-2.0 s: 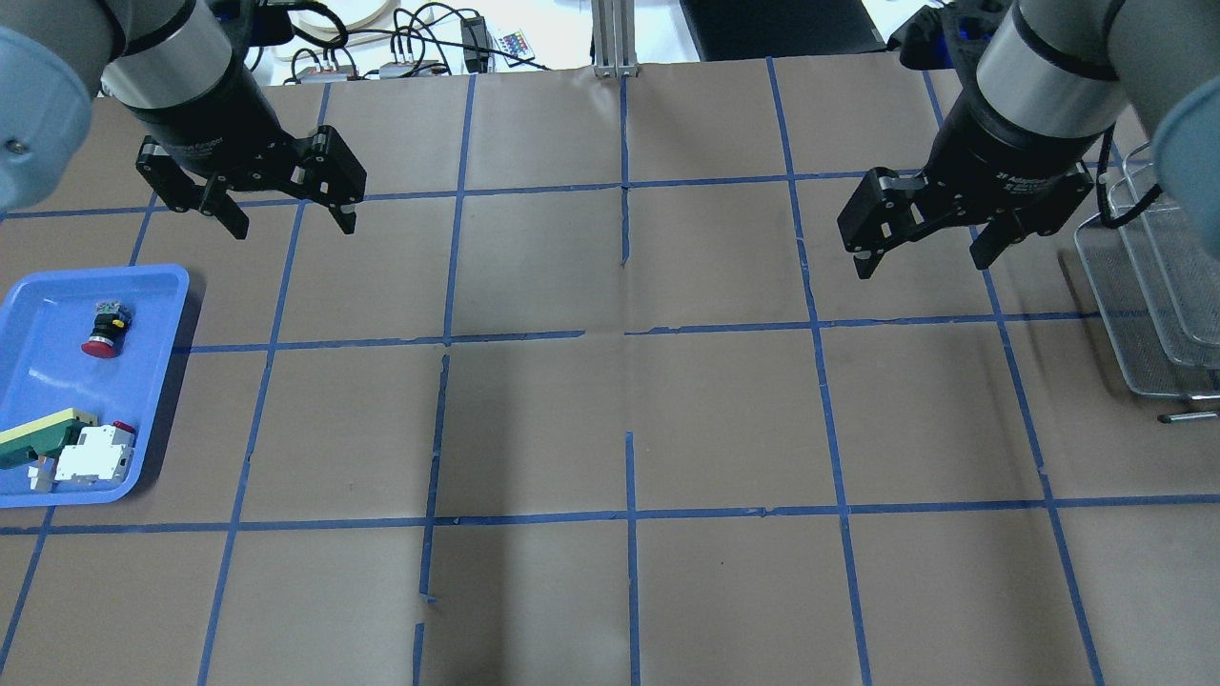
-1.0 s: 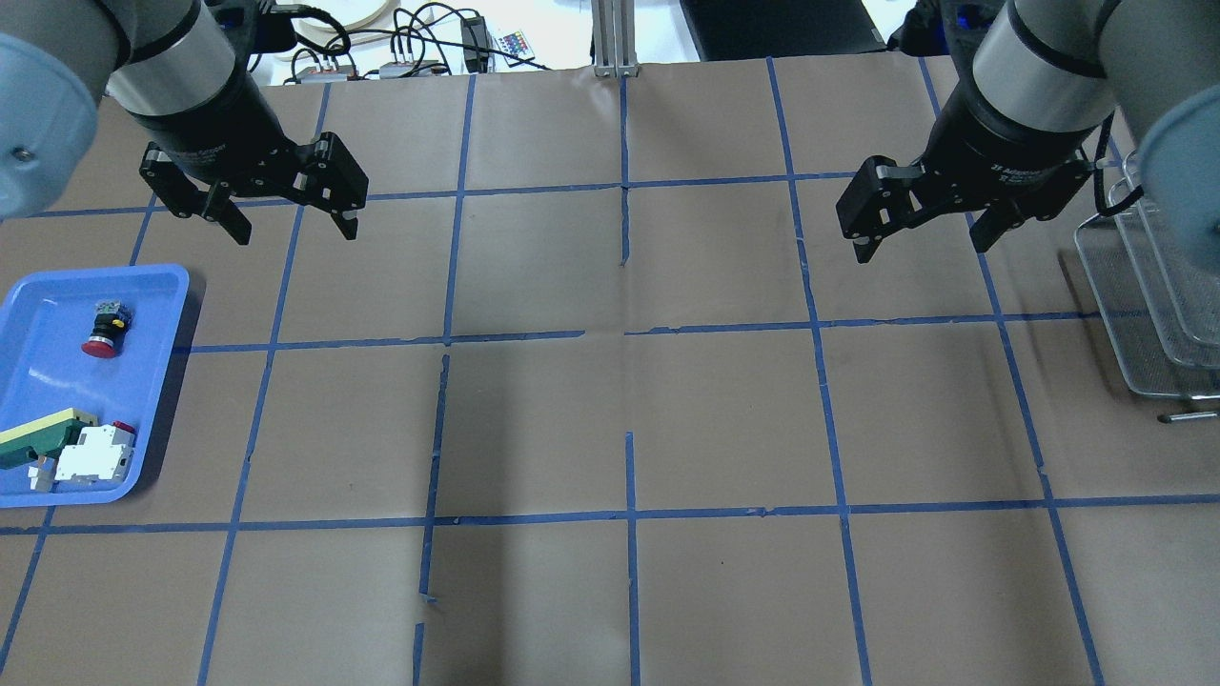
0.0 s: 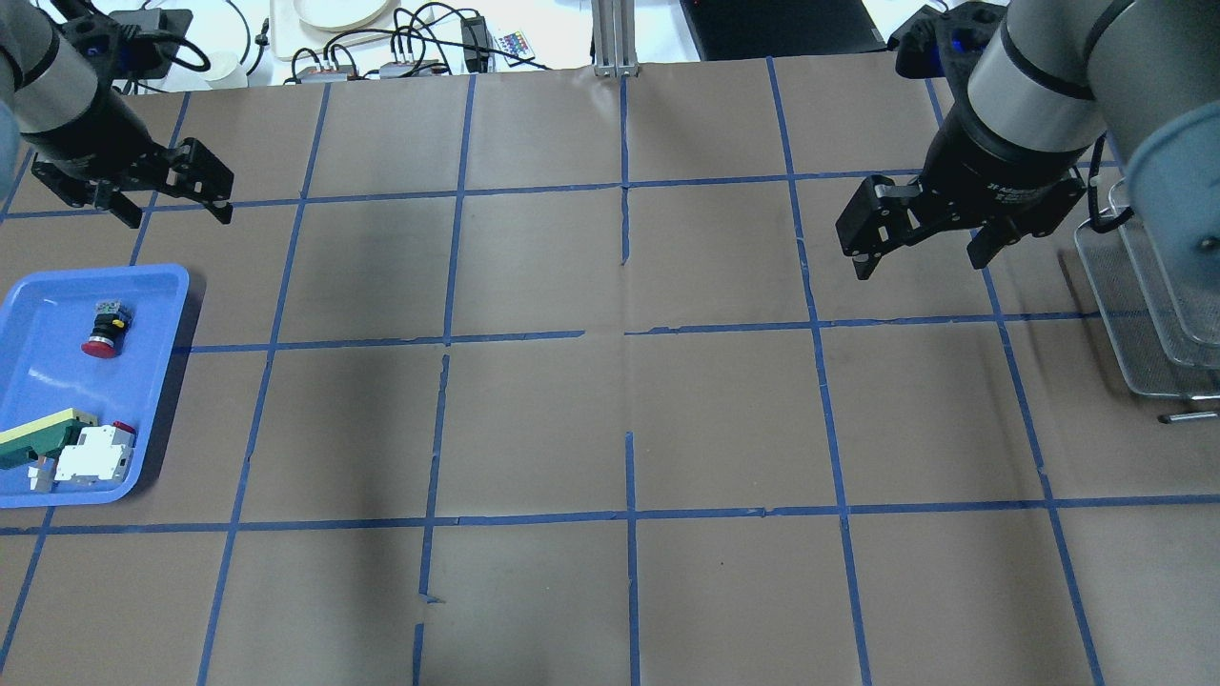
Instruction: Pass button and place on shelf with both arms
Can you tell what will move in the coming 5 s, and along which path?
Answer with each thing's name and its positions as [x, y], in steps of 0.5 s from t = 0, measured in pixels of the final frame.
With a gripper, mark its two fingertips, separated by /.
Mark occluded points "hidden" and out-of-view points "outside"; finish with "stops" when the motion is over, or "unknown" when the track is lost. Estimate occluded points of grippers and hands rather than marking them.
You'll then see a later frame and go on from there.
red push button: [105, 330] [105, 330] [105, 330] [105, 330] [105, 330] [105, 330] [104, 329] [114, 316] [185, 290] [382, 271] [536, 271]
robot's left gripper: [143, 224]/[227, 219] [60, 269]/[134, 264] [34, 324]/[100, 323] [70, 348]/[132, 352] [70, 349]/[128, 350] [72, 348]/[127, 349] [87, 347]/[116, 347] [84, 338]/[111, 339] [165, 301]/[191, 307] [367, 274]/[389, 292] [503, 278]/[522, 303]
robot's right gripper: [866, 270]/[972, 261] [866, 273]/[972, 265] [862, 285]/[967, 278] [862, 289]/[966, 283] [864, 293]/[969, 287] [865, 288]/[970, 284] [875, 280]/[981, 280] [869, 254]/[974, 283] [798, 228]/[873, 300] [763, 191]/[808, 281] [773, 173]/[797, 264]

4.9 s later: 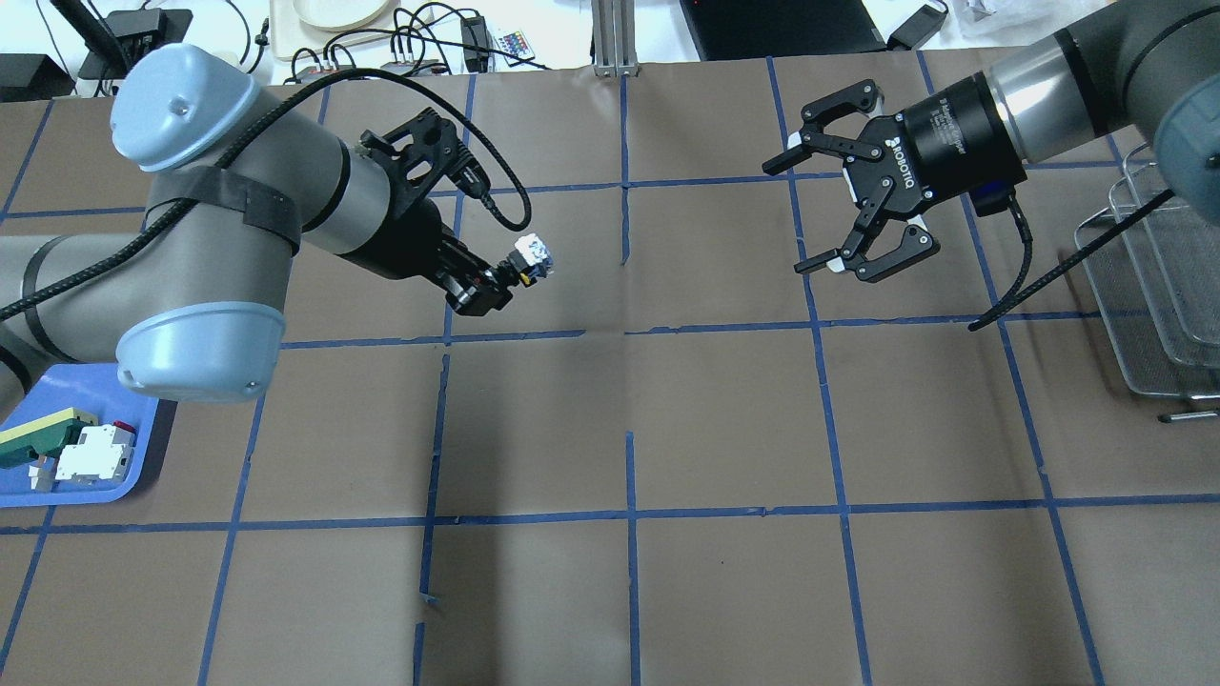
red push button: [517, 267] [594, 286] [637, 307] [654, 317] [661, 319] stops
robot's left gripper: [478, 276]/[497, 301] [562, 292]/[577, 322] [600, 303]/[609, 338] [623, 313]/[630, 350] [629, 311]/[636, 348] [630, 310]/[637, 348] [630, 310]/[638, 347] [635, 310]/[644, 347] [635, 310]/[644, 347] [635, 307]/[644, 347] [620, 277]/[645, 360]
robot's right gripper: [768, 178]/[797, 270] [757, 176]/[769, 266] [737, 206]/[743, 292] [719, 230]/[726, 313] [707, 261]/[716, 343] [700, 274]/[711, 358] [681, 285]/[694, 371] [678, 290]/[691, 373] [672, 306]/[679, 358] [672, 308]/[677, 348] [676, 301]/[680, 338]

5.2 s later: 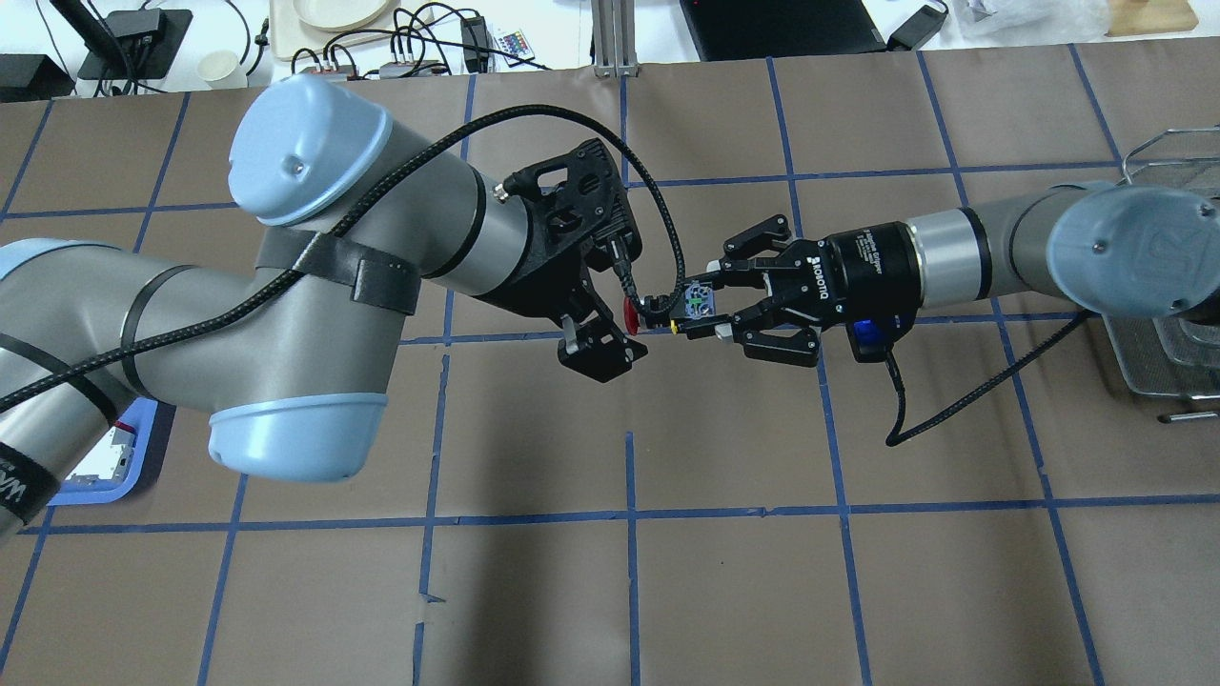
red push button: [669, 307] [846, 267] [1036, 205] [1186, 171] hidden hidden hidden hidden hidden hidden hidden
robot's left gripper: [609, 271]/[637, 354] [486, 234]/[528, 298] [347, 207]/[409, 247] [258, 218]/[340, 231] [245, 227]/[334, 226] [241, 237]/[331, 235] [241, 242]/[332, 240] [244, 245]/[335, 238] stops
robot's right gripper: [685, 291]/[690, 328] [856, 249]/[867, 286] [1053, 179]/[1086, 211] outside outside outside outside outside outside outside [1157, 131]/outside

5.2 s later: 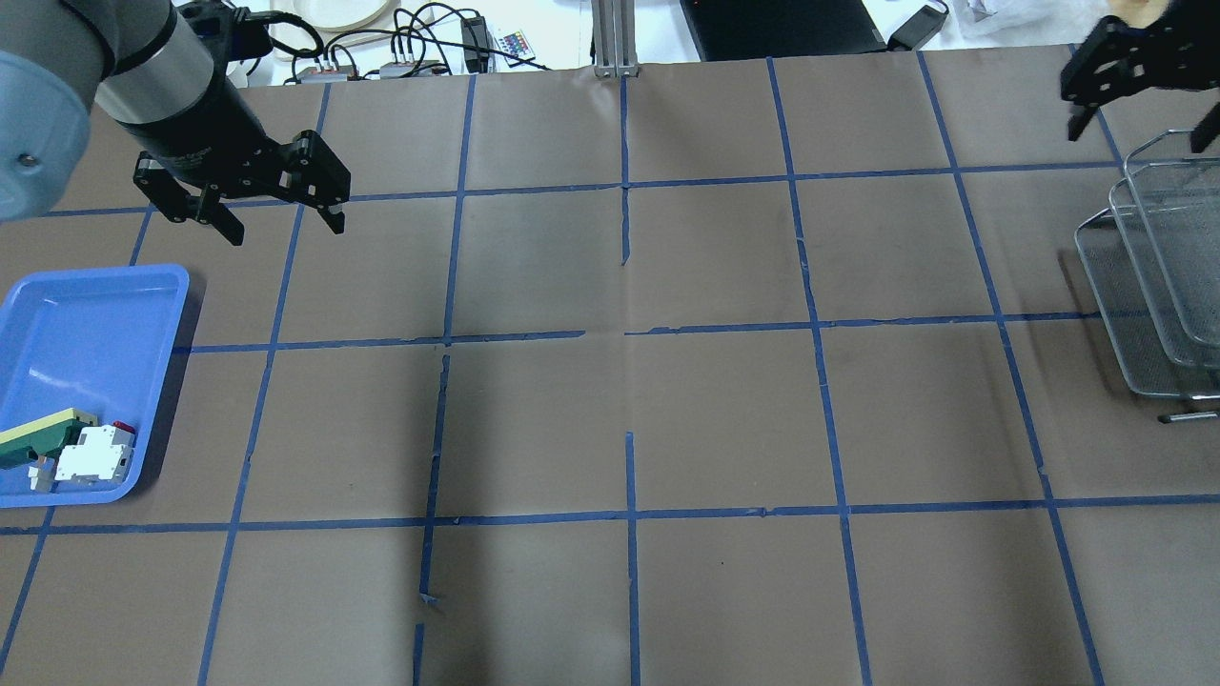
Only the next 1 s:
robot's right gripper: [1079, 134]/[1194, 145] [852, 190]/[959, 198] [836, 218]/[944, 231]

